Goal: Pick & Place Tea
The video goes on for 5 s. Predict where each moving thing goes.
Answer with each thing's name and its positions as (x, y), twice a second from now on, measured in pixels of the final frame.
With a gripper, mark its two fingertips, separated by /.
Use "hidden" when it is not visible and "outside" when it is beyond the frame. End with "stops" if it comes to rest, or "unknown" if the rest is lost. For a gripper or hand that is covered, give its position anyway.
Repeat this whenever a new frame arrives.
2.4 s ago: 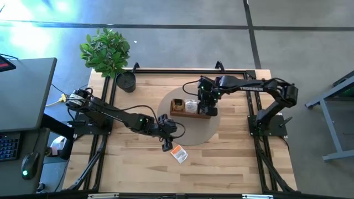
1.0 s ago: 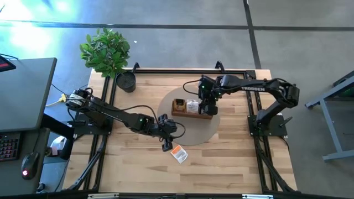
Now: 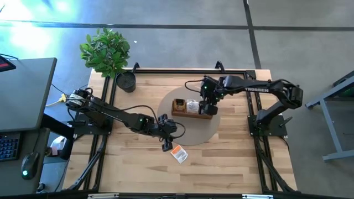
white and orange tea packet: (179, 154) (179, 154) (179, 154) (179, 154) (179, 154) (181, 154) (182, 147) (182, 147) (182, 151) (182, 155) (182, 156)
robot's left gripper: (176, 131)/(177, 138) (176, 131)/(177, 138) (176, 131)/(178, 138) (176, 137)/(176, 144) (181, 146)/(181, 152) (181, 148)/(180, 155) (181, 142)/(183, 147) (179, 148)/(182, 153) (181, 155)/(183, 161) (176, 150)/(178, 156) (174, 152)/(177, 158)
robot's right gripper: (208, 102)/(208, 102) (210, 109)/(211, 108) (209, 111)/(209, 107) (198, 141)/(197, 138) (197, 148)/(197, 145) (190, 156)/(189, 153) (188, 158)/(187, 155) (191, 152)/(191, 149) (194, 149)/(194, 146) (190, 159)/(189, 156) (189, 159)/(188, 156)

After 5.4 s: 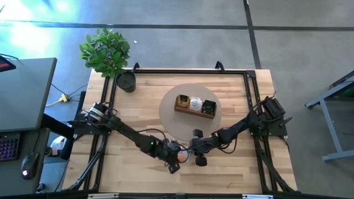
white and orange tea packet: (182, 155) (183, 154) (186, 152) (187, 152) (188, 152) (188, 153) (188, 153) (188, 153) (188, 153) (188, 152) (196, 141)
robot's left gripper: (178, 156)/(180, 161) (179, 154)/(181, 159) (183, 156)/(184, 162) (183, 153)/(184, 159) (183, 152)/(184, 158) (183, 152)/(184, 158) (183, 152)/(184, 158) (184, 151)/(185, 157) (184, 151)/(185, 157) (184, 150)/(186, 156) (179, 136)/(181, 142)
robot's right gripper: (189, 152)/(188, 149) (190, 154)/(189, 151) (193, 148)/(193, 145) (192, 151)/(192, 146) (191, 151)/(192, 145) (194, 153)/(195, 148) (196, 155)/(198, 151) (193, 156)/(195, 153) (189, 152)/(191, 149) (191, 149)/(191, 149) (191, 142)/(191, 142)

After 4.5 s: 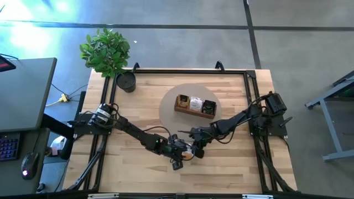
white and orange tea packet: (188, 152) (196, 141) (196, 106) stops
robot's left gripper: (184, 150)/(186, 156) (179, 136)/(181, 142) (179, 129)/(182, 135) (178, 129)/(182, 135) (178, 127)/(182, 133) (161, 112)/(164, 118) (142, 104)/(145, 109) (141, 111)/(141, 117) (140, 112)/(140, 118) (142, 117)/(141, 123) (142, 118)/(141, 125)
robot's right gripper: (191, 149)/(191, 149) (191, 142)/(191, 142) (198, 104)/(198, 104) (198, 106)/(198, 106) (198, 107)/(198, 103) (221, 99)/(222, 93) (236, 106)/(236, 101) (233, 107)/(234, 101) (228, 108)/(229, 103) (224, 111)/(224, 106) (224, 112)/(224, 107)

